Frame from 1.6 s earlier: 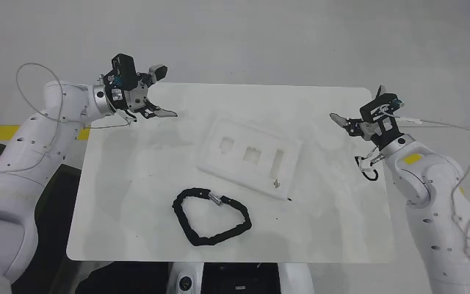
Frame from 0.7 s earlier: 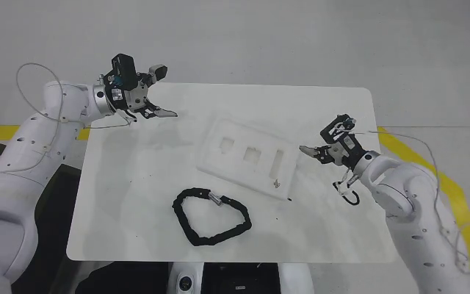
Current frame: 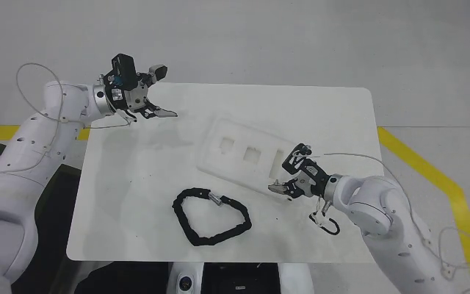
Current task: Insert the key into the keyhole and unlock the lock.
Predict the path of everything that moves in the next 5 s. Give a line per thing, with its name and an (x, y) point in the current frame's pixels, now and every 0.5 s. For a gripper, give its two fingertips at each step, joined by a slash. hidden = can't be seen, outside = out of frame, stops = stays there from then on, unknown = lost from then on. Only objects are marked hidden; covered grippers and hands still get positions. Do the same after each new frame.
small metal key: (277, 184) (277, 184) (277, 184) (277, 184) (277, 184) (277, 184) (275, 183) (277, 179) (282, 172) (290, 165) (302, 161)
robot's right gripper: (268, 190)/(294, 155) (267, 190)/(293, 155) (262, 196)/(293, 166) (247, 203)/(279, 179) (249, 194)/(277, 179) (260, 188)/(277, 180) (264, 186)/(275, 182) (271, 180)/(272, 180) (284, 168)/(284, 168) (287, 165)/(288, 164) (309, 161)/(309, 161)

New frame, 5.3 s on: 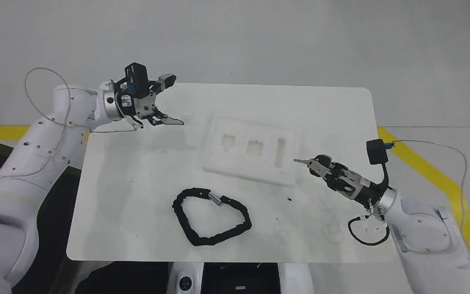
small metal key: (303, 162) (303, 162) (303, 162) (303, 162) (303, 162) (303, 162) (303, 162) (303, 162) (303, 162) (298, 166) (275, 183)
robot's left gripper: (174, 75)/(183, 125) (213, 132)/(205, 180) (217, 164)/(196, 208) (218, 168)/(196, 211) (219, 177)/(195, 218) (221, 180)/(198, 221) (221, 181)/(202, 216) (221, 188)/(211, 208) (220, 193)/(216, 200) (223, 194)/(221, 198) (230, 184)/(229, 188)
robot's right gripper: (309, 162)/(309, 161) (309, 162)/(309, 161) (309, 162)/(309, 161) (309, 162)/(309, 161) (309, 162)/(309, 161) (309, 162)/(309, 161) (309, 162)/(309, 161) (309, 162)/(309, 161) (309, 162)/(309, 161) (308, 162)/(308, 162) (277, 189)/(278, 188)

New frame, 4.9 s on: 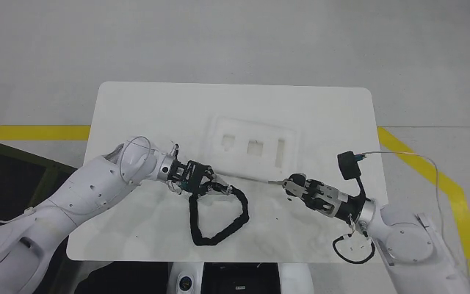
small metal key: (278, 183) (264, 181) (253, 179) (254, 176) (253, 176) (250, 176) (250, 175) (249, 174) (247, 175) stops
black chain lock: (218, 212) (224, 205) (229, 200) stops
robot's left gripper: (228, 186)/(227, 190) (239, 174)/(238, 178) (241, 171)/(241, 175) stops
robot's right gripper: (284, 182)/(284, 182) (263, 189)/(263, 189) (258, 180)/(258, 179) (260, 175)/(260, 175) (258, 175)/(258, 175) (255, 175)/(255, 175) (255, 173)/(255, 173) (253, 172)/(253, 172) (248, 175)/(249, 175) stops

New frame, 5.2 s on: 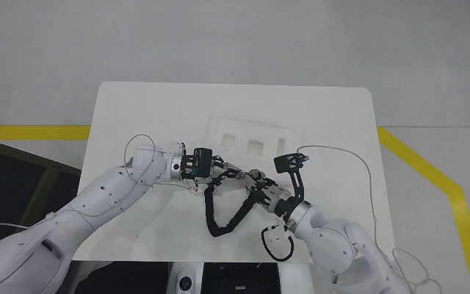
robot's right gripper: (243, 176)/(244, 176) (238, 176)/(241, 176) (236, 177)/(246, 175) (247, 178)/(258, 176) (252, 177)/(252, 177) (247, 174)/(247, 174) (241, 173)/(242, 173) (242, 174)/(242, 174) (231, 180)/(257, 169) (248, 208)/(264, 172) (252, 212)/(264, 171)

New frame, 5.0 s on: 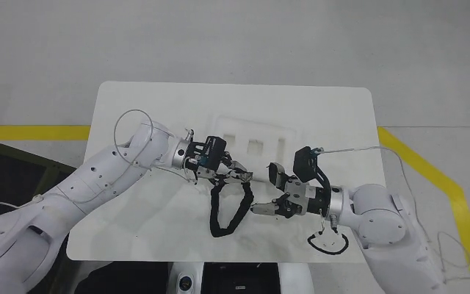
small metal key: (245, 176) (245, 177) (245, 176) (244, 176) (243, 178) (243, 178) (243, 178) (243, 177) (243, 174) (226, 152) (222, 146)
black chain lock: (231, 203) (230, 203) (230, 204) (229, 204) (229, 204) (229, 204) (230, 204) (229, 204) (228, 202) (222, 193) (219, 189)
robot's left gripper: (248, 175)/(246, 178) (247, 176)/(246, 180) (246, 176)/(244, 180) (245, 176)/(244, 179) (244, 177)/(243, 181) (246, 178)/(245, 182) (247, 178)/(245, 182) (245, 178)/(244, 182) (241, 172)/(240, 176) (217, 146)/(217, 149) (217, 142)/(218, 146)
robot's right gripper: (252, 212)/(264, 171) (247, 221)/(255, 160) (250, 221)/(252, 161) (253, 205)/(248, 152) (249, 191)/(246, 163) (244, 184)/(243, 176) (240, 184)/(240, 182) (237, 182)/(237, 180) (237, 202)/(248, 159) (249, 215)/(269, 157) (255, 215)/(276, 159)

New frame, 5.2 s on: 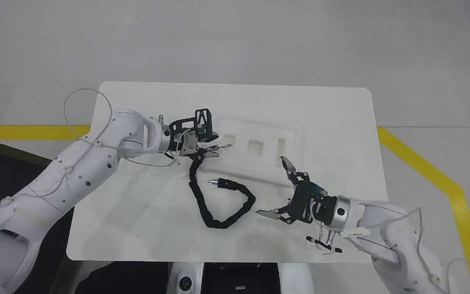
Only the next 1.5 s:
robot's left gripper: (216, 136)/(218, 156) (212, 112)/(213, 160) (164, 84)/(173, 137) (148, 75)/(162, 129)
robot's right gripper: (256, 216)/(277, 160) (260, 190)/(285, 138) (282, 140)/(320, 95) (285, 133)/(325, 88)

